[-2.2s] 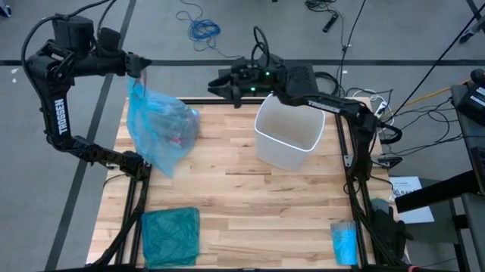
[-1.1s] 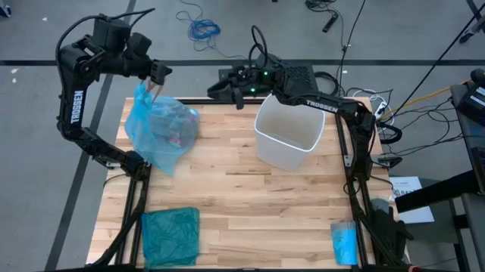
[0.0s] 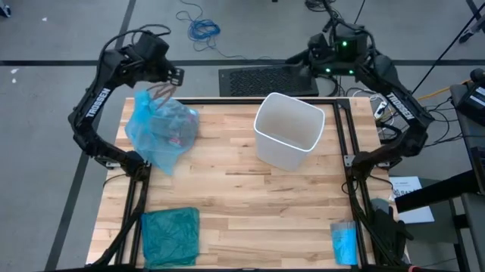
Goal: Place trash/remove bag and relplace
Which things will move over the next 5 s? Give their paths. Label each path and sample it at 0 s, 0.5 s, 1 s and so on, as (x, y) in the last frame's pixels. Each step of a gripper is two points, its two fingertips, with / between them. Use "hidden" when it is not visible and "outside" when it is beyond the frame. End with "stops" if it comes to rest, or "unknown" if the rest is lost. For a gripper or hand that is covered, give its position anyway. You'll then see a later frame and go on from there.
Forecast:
white plastic bin: (288, 131) (288, 131) (288, 131) (288, 131) (288, 131) (288, 131) (288, 131) (284, 130) (273, 127) (262, 124) (260, 104)
robot's left gripper: (166, 72)/(166, 72) (159, 89)/(159, 89) (169, 113)/(169, 113) (176, 125)/(176, 125) (180, 121)/(180, 121) (206, 116)/(206, 116) (206, 166)/(206, 166) (207, 164)/(207, 164) (208, 162)/(208, 162) stops
robot's right gripper: (280, 68)/(283, 63) (289, 78)/(292, 73) (292, 78)/(295, 72) (292, 78)/(295, 72) (292, 78)/(295, 72) (291, 78)/(294, 72) (291, 86)/(293, 80) (298, 111)/(300, 105) (291, 119)/(291, 118) (273, 107)/(273, 107) (269, 91)/(269, 91)

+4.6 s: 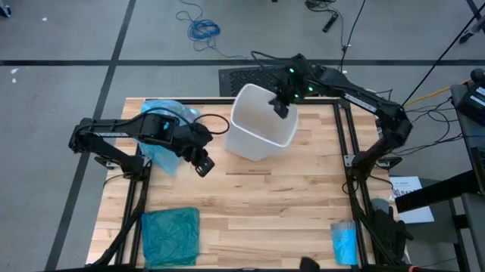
white plastic bin: (260, 123) (260, 100) (261, 119) (260, 123) stops
folded green trash bag: (171, 237) (171, 237) (171, 237) (171, 237) (171, 237) (171, 237) (171, 237) (171, 238) (172, 243) (204, 228) (237, 209)
robot's left gripper: (210, 160)/(210, 160) (211, 160)/(211, 160) (211, 160)/(211, 160) (211, 160)/(211, 160) (209, 171)/(209, 171) (194, 195)/(194, 195) (183, 214)/(183, 214) (190, 230)/(190, 230) (184, 235)/(184, 235) (223, 223)/(223, 223) (258, 179)/(258, 179)
robot's right gripper: (269, 103)/(269, 103) (270, 85)/(270, 85) (271, 97)/(271, 97) (267, 102)/(269, 98) (277, 88)/(281, 78) (297, 102)/(297, 102) (280, 120)/(280, 120) (283, 118)/(283, 118) (296, 111)/(296, 111) stops

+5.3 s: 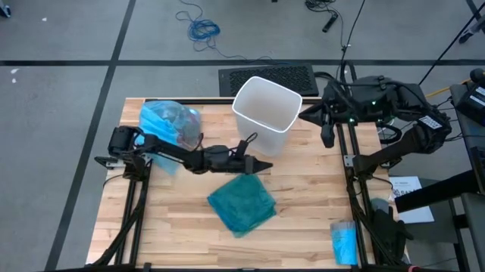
robot's left gripper: (273, 165)/(273, 165) (279, 187)/(279, 187) (245, 181)/(245, 181) (231, 182)/(231, 182) (225, 183)/(225, 183) (223, 183)/(223, 183) (232, 184)/(232, 184) (244, 184)/(244, 184) (237, 196)/(237, 196) (226, 193)/(226, 193) (220, 182)/(220, 182)
robot's right gripper: (299, 117)/(299, 117) (291, 135)/(291, 135) (286, 169)/(286, 169) (271, 186)/(271, 186) (266, 178)/(266, 178) (267, 177)/(267, 177) (269, 179)/(269, 179) (277, 196)/(277, 196) (272, 204)/(277, 198) (271, 200)/(277, 196) (269, 196)/(273, 193)

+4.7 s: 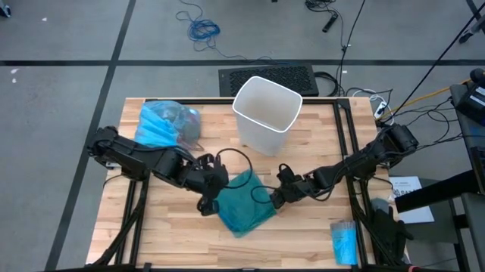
folded green trash bag: (242, 203) (241, 204) (240, 204) (246, 205) (257, 200) (261, 201) (259, 199) (253, 193) (251, 192) stops
robot's left gripper: (223, 188)/(223, 188) (219, 182)/(219, 182) (218, 181)/(218, 181) (218, 181)/(218, 181) (205, 171)/(205, 171) (214, 179)/(214, 179) (218, 192)/(218, 192) (218, 194)/(218, 194) (217, 193)/(217, 193) (211, 191)/(211, 191) (222, 195)/(222, 195)
robot's right gripper: (270, 196)/(274, 192) (267, 200)/(270, 197) (264, 202)/(265, 202) (250, 197)/(250, 197) (256, 183)/(256, 183) (239, 186)/(239, 186) (239, 179)/(239, 179) (230, 165)/(230, 165) (227, 166)/(233, 157) (245, 200)/(250, 193) (261, 183)/(267, 179)

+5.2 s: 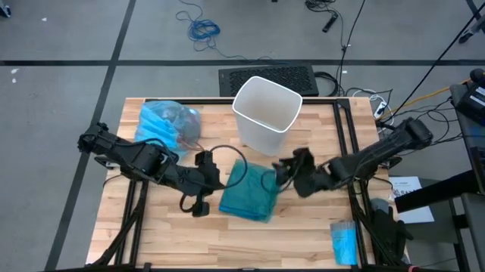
white plastic bin: (266, 115) (266, 115) (266, 109) (266, 103) stops
folded green trash bag: (250, 190) (250, 190) (250, 190) (250, 190) (250, 190) (250, 190) (250, 190) (250, 191) (268, 194) (269, 199) (265, 206)
robot's left gripper: (225, 188)/(225, 188) (227, 181)/(227, 181) (226, 180)/(226, 180) (227, 177)/(227, 177) (221, 179)/(221, 179) (225, 178)/(225, 178) (225, 177)/(225, 177) (225, 177)/(225, 177) (222, 177)/(222, 177) (224, 177)/(224, 177) (223, 182)/(223, 182)
robot's right gripper: (272, 164)/(279, 160) (271, 150)/(278, 148) (274, 140)/(282, 138) (280, 129)/(288, 128) (272, 164)/(279, 161) (274, 188)/(278, 188) (266, 190)/(271, 189) (259, 191)/(259, 191) (268, 185)/(268, 185) (280, 173)/(280, 173) (237, 202)/(237, 202)

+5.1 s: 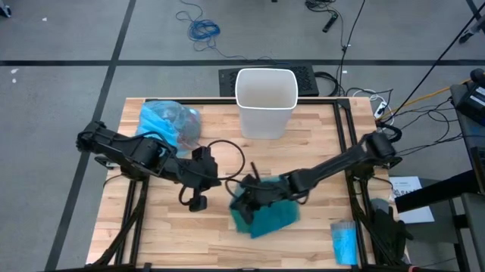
folded green trash bag: (264, 207) (262, 209) (260, 211) (260, 211) (260, 211) (260, 211) (260, 211) (259, 211) (259, 211) (257, 211) (255, 210)
robot's right gripper: (231, 206)/(231, 206) (227, 213)/(227, 213) (225, 213)/(225, 213) (226, 213)/(226, 213) (226, 213)/(226, 213) (226, 213)/(226, 213) (226, 213)/(226, 213) (223, 215)/(224, 212) (224, 217)/(227, 210) (220, 208)/(222, 202) (225, 190)/(229, 183)

